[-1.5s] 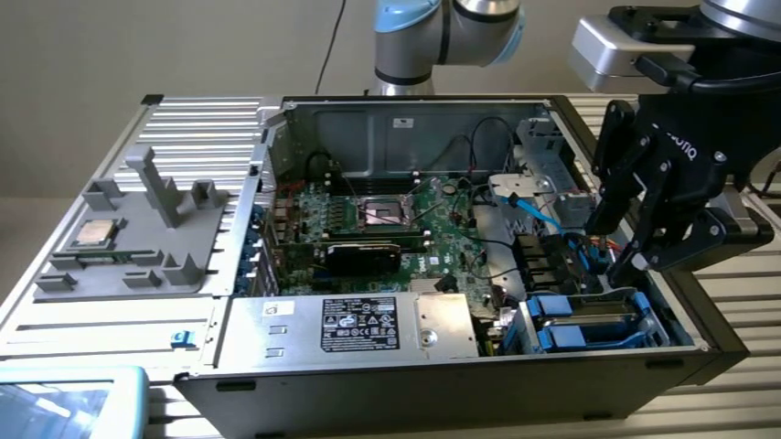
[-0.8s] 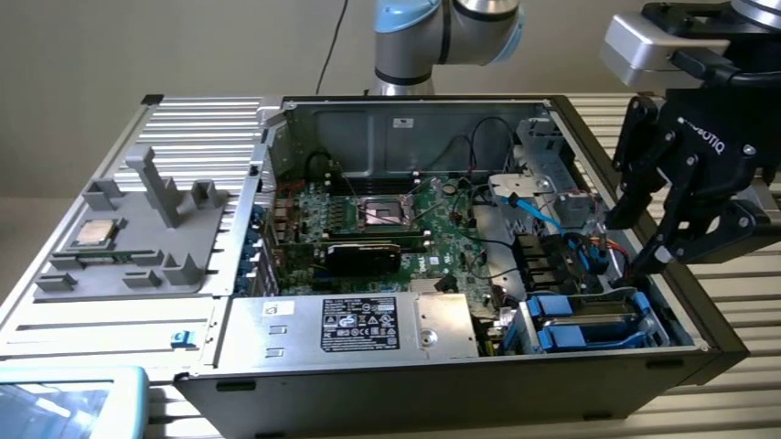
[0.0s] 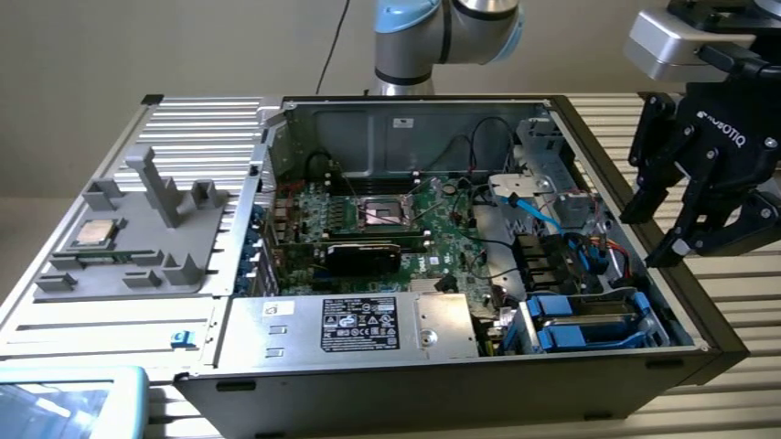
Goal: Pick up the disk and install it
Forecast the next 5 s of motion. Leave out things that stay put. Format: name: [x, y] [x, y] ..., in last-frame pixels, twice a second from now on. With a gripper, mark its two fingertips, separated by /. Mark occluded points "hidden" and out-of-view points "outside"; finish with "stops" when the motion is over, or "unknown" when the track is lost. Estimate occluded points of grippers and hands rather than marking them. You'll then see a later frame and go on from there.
gripper: [636, 220]/[662, 259] [637, 219]/[663, 257] [636, 213]/[661, 250] [634, 215]/[657, 252] [631, 219]/[651, 255] [622, 219]/[640, 254] [616, 221]/[633, 256] [611, 223]/[626, 258] [604, 226]/[617, 260] [598, 226]/[609, 260] [597, 226]/[606, 260]

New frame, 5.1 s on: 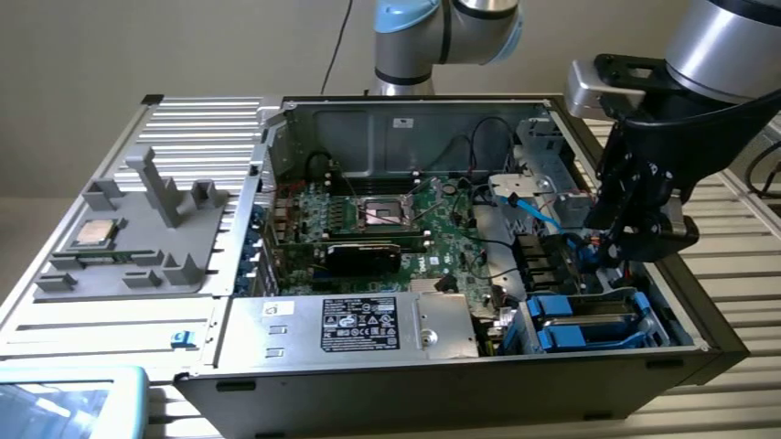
gripper: [597, 226]/[605, 260] [597, 228]/[603, 261] [596, 229]/[601, 263] [596, 235]/[600, 259] [597, 235]/[600, 256] [599, 227]/[603, 247] [596, 227]/[600, 247] [596, 232]/[600, 252] [595, 235]/[599, 256] [593, 240]/[597, 260] [593, 244]/[596, 264]

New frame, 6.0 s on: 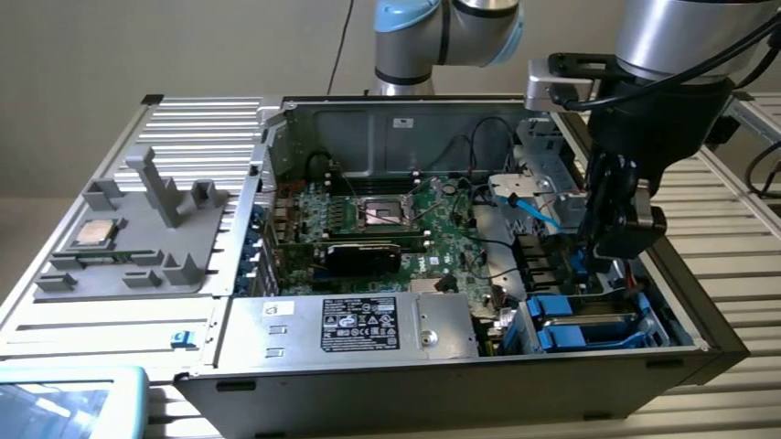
gripper: [590, 239]/[596, 265] [598, 227]/[604, 253] [609, 210]/[616, 237] [618, 207]/[627, 233] [619, 208]/[628, 235] [619, 208]/[628, 235] [619, 208]/[628, 235] [619, 208]/[628, 235] [623, 215]/[631, 243] [627, 226]/[636, 256] [627, 234]/[636, 266]

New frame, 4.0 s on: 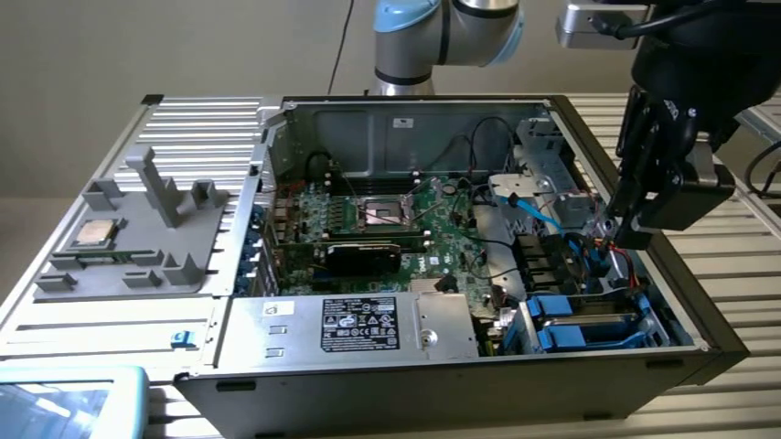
gripper: [623, 215]/[631, 243] [627, 226]/[636, 256] [627, 234]/[636, 266] [624, 236]/[637, 268] [622, 238]/[637, 270] [624, 249]/[639, 282] [623, 262]/[639, 296] [622, 269]/[638, 303] [619, 271]/[638, 305] [620, 272]/[640, 306] [622, 277]/[641, 306]

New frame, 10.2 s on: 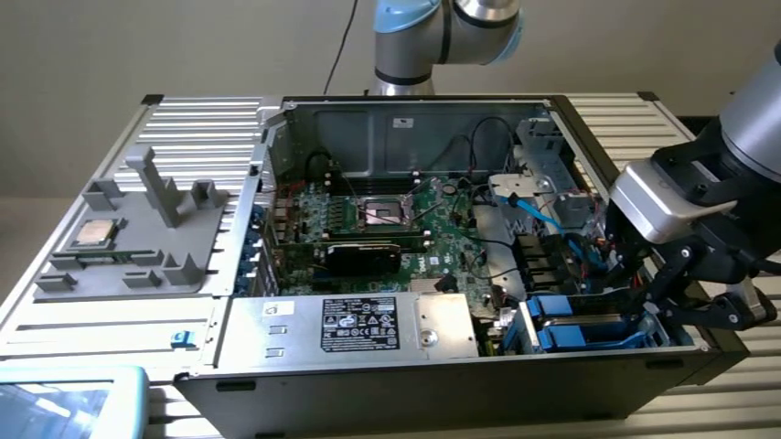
red and black power cable: [617, 267] [619, 265] [619, 265] [618, 265] [617, 265] [618, 263] [618, 259] [617, 253] stops
gripper: [616, 282]/[633, 306] [620, 282]/[638, 306] [616, 282]/[633, 306] [613, 282]/[630, 306] [613, 285]/[626, 305] [617, 292]/[622, 298] [622, 285]/[626, 291] stops

